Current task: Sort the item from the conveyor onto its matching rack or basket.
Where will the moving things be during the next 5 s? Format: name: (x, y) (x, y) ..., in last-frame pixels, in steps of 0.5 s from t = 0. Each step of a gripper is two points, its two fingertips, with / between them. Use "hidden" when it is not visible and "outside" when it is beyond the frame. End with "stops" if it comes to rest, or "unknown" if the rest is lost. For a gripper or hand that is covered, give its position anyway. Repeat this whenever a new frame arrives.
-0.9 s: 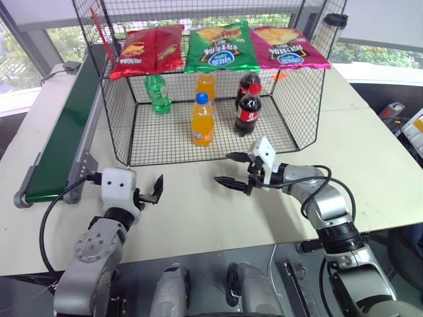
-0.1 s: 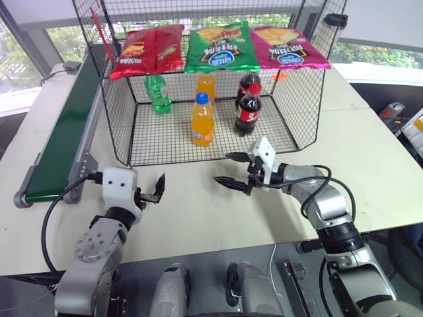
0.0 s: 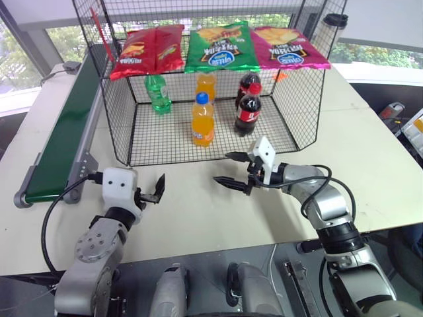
green soda bottle with yellow cap: hidden hidden (85, 47) (82, 54) (74, 69) (64, 87) (51, 113) (35, 144) (26, 148) (20, 145) (121, 130)
left gripper: (124, 173)/(165, 173) (94, 175)/(135, 174) (64, 177)/(105, 175) (40, 178)/(82, 174) (29, 180)/(70, 175) (30, 178)/(71, 174) (28, 175)/(70, 171) (27, 172)/(66, 168) (24, 162)/(59, 157) (20, 149)/(53, 143) (112, 137)/(144, 135)
right gripper: (225, 155)/(213, 178) (219, 157)/(210, 183) (213, 159)/(206, 188) (209, 160)/(203, 190) (205, 156)/(199, 188) (205, 154)/(199, 186) (207, 153)/(200, 184) (207, 153)/(200, 184) (208, 153)/(201, 184) (209, 153)/(201, 184) (216, 152)/(206, 180)

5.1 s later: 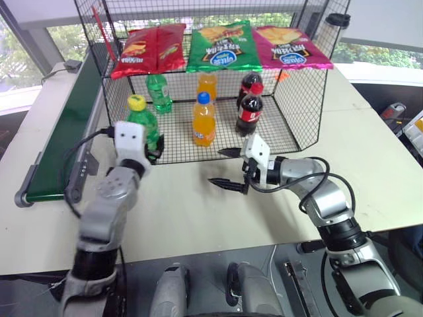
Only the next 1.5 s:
green soda bottle with yellow cap: (143, 130) (160, 124) (153, 128) (151, 128)
left gripper: (132, 136)/(162, 135) (147, 130)/(174, 129) (135, 125)/(171, 124) (115, 129)/(153, 128)

